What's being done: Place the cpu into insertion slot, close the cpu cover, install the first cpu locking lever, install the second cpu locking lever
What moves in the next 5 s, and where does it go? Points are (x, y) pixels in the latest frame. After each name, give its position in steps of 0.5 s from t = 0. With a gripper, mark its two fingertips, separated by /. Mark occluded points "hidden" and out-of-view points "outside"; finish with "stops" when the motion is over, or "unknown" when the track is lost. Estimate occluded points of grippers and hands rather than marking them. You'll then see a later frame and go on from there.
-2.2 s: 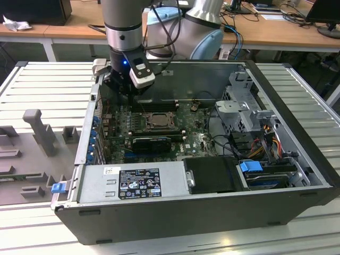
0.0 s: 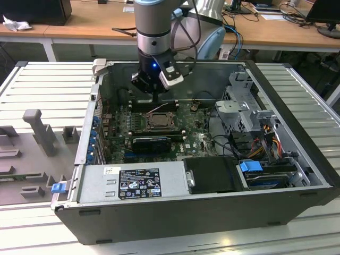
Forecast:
gripper: (156, 103)/(156, 103) (160, 105)/(160, 105) (162, 107)/(162, 107) (164, 109)/(164, 109) stops

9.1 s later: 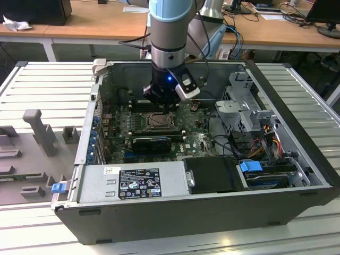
gripper: (166, 113)/(166, 113) (166, 114)/(166, 114) (166, 115)/(166, 115) (166, 117)/(166, 117) (167, 117)/(166, 117) (167, 118)/(167, 118) (167, 119)/(167, 119) stops

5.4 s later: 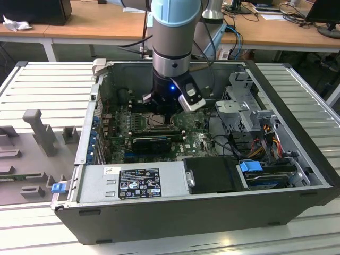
gripper: (167, 123)/(167, 123) (167, 123)/(167, 123) (166, 123)/(166, 123) (166, 124)/(166, 124) (163, 125)/(163, 125) (158, 125)/(158, 125) (157, 125)/(157, 125) (157, 126)/(157, 126) (156, 127)/(155, 127) stops

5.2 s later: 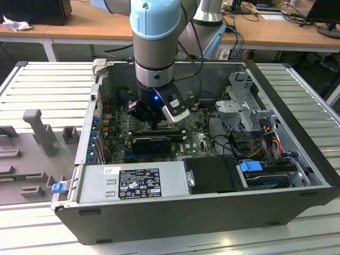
gripper: (154, 129)/(154, 129) (152, 130)/(152, 130) (150, 130)/(150, 130) (150, 125)/(150, 125) (149, 120)/(149, 120) (154, 120)/(153, 120) (158, 121)/(158, 121) (153, 124)/(153, 124) (152, 127)/(152, 127) (149, 128)/(149, 128) (147, 128)/(147, 128)

